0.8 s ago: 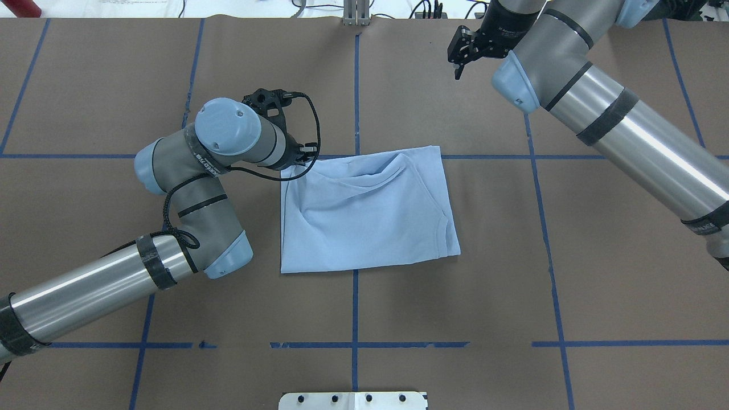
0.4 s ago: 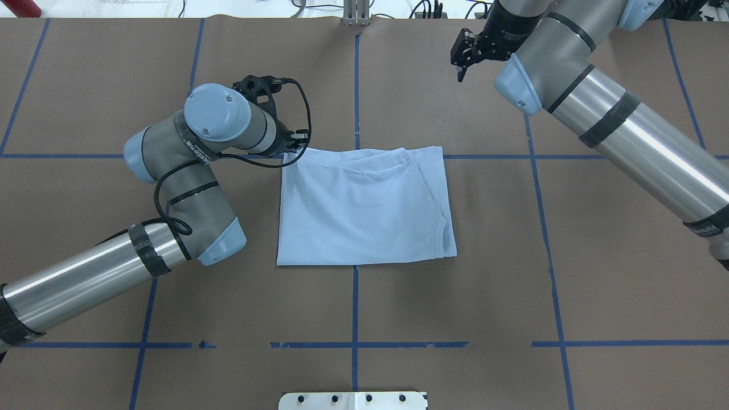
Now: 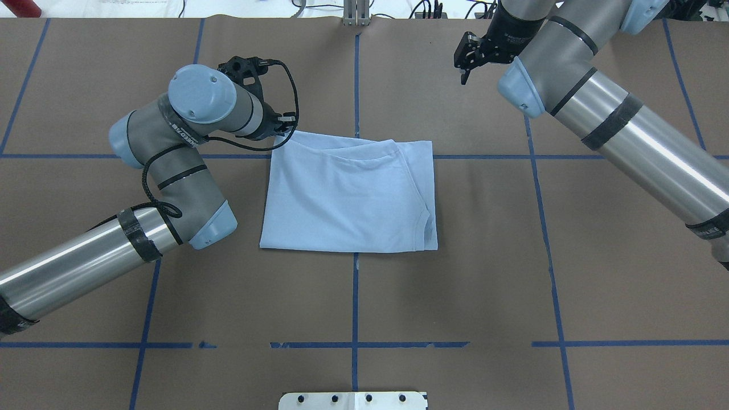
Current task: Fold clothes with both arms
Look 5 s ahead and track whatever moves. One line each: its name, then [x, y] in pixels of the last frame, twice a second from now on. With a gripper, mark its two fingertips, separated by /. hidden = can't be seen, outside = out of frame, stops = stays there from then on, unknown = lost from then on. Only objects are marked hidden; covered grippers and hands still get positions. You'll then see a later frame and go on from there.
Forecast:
robot's left gripper: [280, 132]/[281, 132] [250, 110]/[270, 107] [154, 64]/[194, 64] [10, 32]/[60, 46] outside outside outside outside outside outside outside
robot's right gripper: [464, 83]/[508, 87] [471, 77]/[515, 81] [529, 47]/[574, 50] [659, 54]/[703, 52] outside outside outside outside outside outside outside

